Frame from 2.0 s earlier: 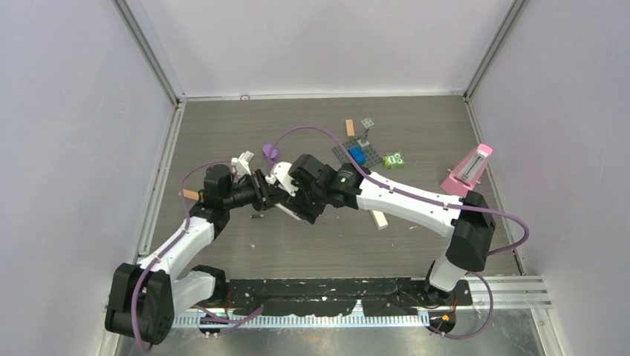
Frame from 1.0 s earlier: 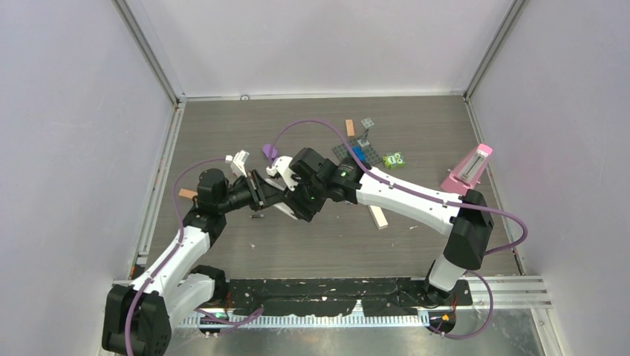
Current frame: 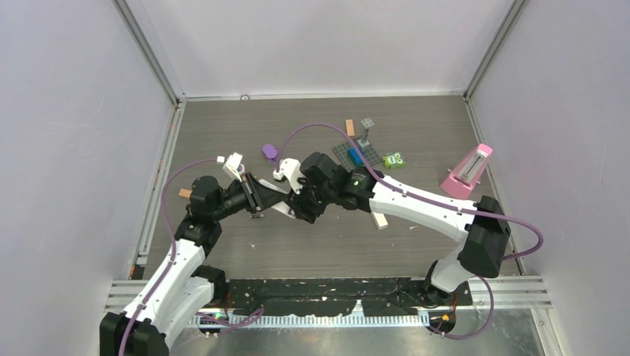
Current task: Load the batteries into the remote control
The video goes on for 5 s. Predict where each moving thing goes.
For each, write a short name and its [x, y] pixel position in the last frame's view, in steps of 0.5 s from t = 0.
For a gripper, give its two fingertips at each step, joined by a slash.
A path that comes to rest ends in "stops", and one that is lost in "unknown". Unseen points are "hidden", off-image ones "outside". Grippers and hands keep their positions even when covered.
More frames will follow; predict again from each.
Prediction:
white remote control with screen: [280, 201] [279, 201] [278, 202] [277, 203] [277, 204] [277, 205] [276, 205] [273, 209] [259, 210] [252, 211] [254, 212]
robot's left gripper: [283, 195]/[286, 195] [283, 198]/[285, 197] [282, 198]/[285, 197] [283, 198]/[285, 197] [283, 199]/[285, 199] [283, 201]/[285, 201] [283, 201]/[285, 200] [276, 206]/[279, 204] [263, 207]/[266, 205] stops
robot's right gripper: [298, 216]/[305, 200] [296, 216]/[302, 200] [295, 219]/[301, 203] [294, 219]/[301, 203] [294, 220]/[300, 205] [294, 223]/[300, 207] [294, 222]/[302, 207] [302, 230]/[310, 216] [314, 241]/[322, 226] [316, 241]/[328, 219] [319, 247]/[331, 227]

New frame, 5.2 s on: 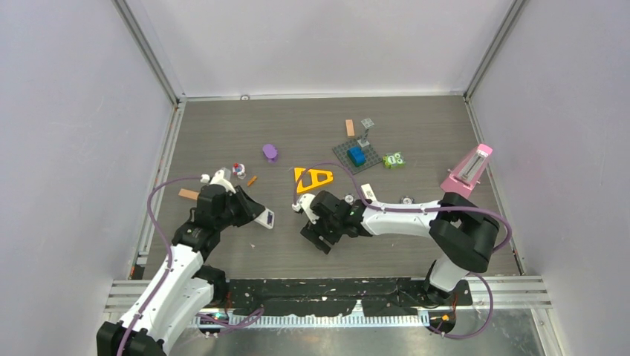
white remote control with screen: [255, 212] [258, 213] [259, 213] [271, 210] [282, 209] [289, 211] stops
robot's left gripper: [259, 209]/[263, 207] [261, 210]/[265, 208] [263, 209]/[267, 207] [272, 206]/[275, 204] [289, 206]/[293, 206] stops
robot's right gripper: [319, 246]/[330, 227] [315, 238]/[324, 223] [317, 239]/[325, 225] [319, 240]/[327, 227] [310, 230]/[318, 215] [305, 230]/[313, 214] [306, 232]/[313, 217] [305, 232]/[313, 216] stops

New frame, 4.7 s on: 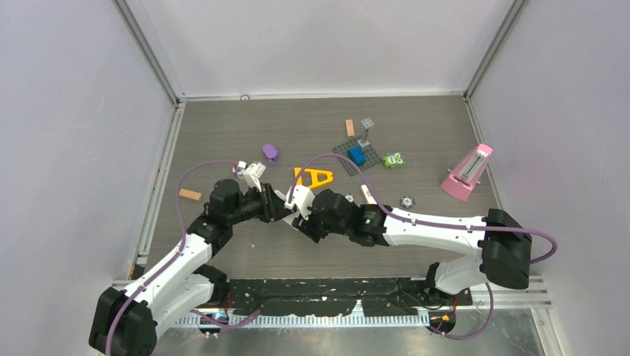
robot's right gripper: [301, 228]/[309, 213] [302, 229]/[309, 213] [302, 229]/[309, 213] [302, 229]/[310, 213] [302, 229]/[310, 214] [304, 228]/[312, 213] [305, 230]/[313, 215] [305, 230]/[315, 213] [303, 230]/[315, 208] [299, 223]/[316, 199] [304, 210]/[325, 195]

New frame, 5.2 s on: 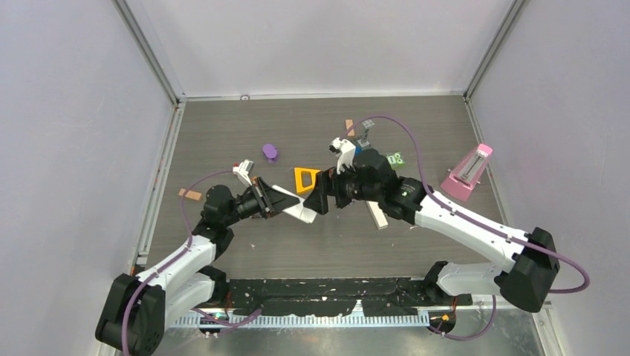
white remote control with screen: [293, 204] [291, 199] [287, 195] [285, 192] [283, 189] [280, 183] [279, 181] [289, 192] [293, 204] [291, 213] [288, 216]
robot's left gripper: [297, 200]/[298, 198] [294, 194]/[294, 193] [292, 189]/[291, 187] [290, 187]/[289, 185] [288, 183]/[287, 181] [286, 178]/[285, 176] [285, 175]/[285, 174] [291, 184]/[292, 184] [299, 202]/[299, 204] [298, 211]/[298, 214] [296, 217]/[295, 220]
robot's right gripper: [305, 204]/[325, 192] [308, 199]/[325, 197] [303, 194]/[315, 195] [301, 196]/[308, 197] [301, 192]/[304, 193] [295, 187]/[298, 188] [292, 183]/[295, 184] [304, 202]/[315, 199] [323, 228]/[333, 211] [314, 236]/[319, 213] [298, 239]/[301, 223]

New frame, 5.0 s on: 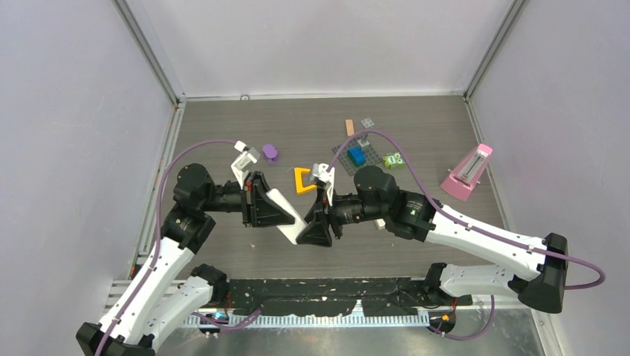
white remote control with screen: [287, 216] [287, 215] [297, 189] [317, 161] hidden hidden hidden [315, 151] stops
long slim white remote control: [374, 207] [374, 207] [374, 207] [374, 207] [374, 207] [374, 207] [374, 207] [374, 207] [374, 207] [372, 206] [338, 196]
robot's left gripper: [295, 216]/[295, 220] [296, 215]/[295, 219] [300, 199]/[299, 215] [259, 182]/[284, 184] [237, 192]/[266, 186] [238, 193]/[266, 187] [240, 196]/[267, 189] [241, 200]/[268, 194] [244, 197]/[270, 193] [245, 197]/[271, 193] [261, 194]/[283, 195]
robot's right gripper: [297, 238]/[300, 223] [294, 233]/[296, 224] [298, 211]/[300, 206] [325, 165]/[331, 162] [320, 157]/[325, 154] [322, 161]/[330, 155] [316, 167]/[332, 158] [342, 177]/[362, 170] [368, 208]/[386, 204] [373, 216]/[382, 214] [341, 207]/[348, 205]

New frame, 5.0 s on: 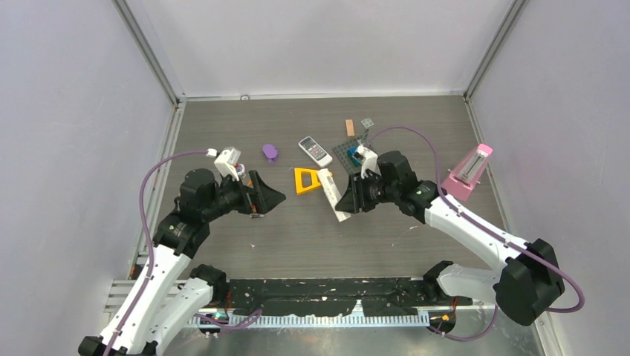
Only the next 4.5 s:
long slim white remote control: [334, 195] [307, 197] [301, 208] [305, 218] [306, 222] [307, 223] [306, 220] stops
robot's left gripper: [263, 193]/[284, 195] [284, 185]/[294, 191] [292, 193]/[295, 206] [292, 209]/[290, 222] [292, 210]/[288, 227] [295, 212]/[291, 225] [296, 211]/[293, 224] [297, 212]/[294, 226] [297, 208]/[295, 223] [297, 211]/[296, 219]
robot's right gripper: [337, 207]/[343, 205] [316, 210]/[317, 207] [313, 221]/[315, 213] [319, 229]/[320, 219] stops

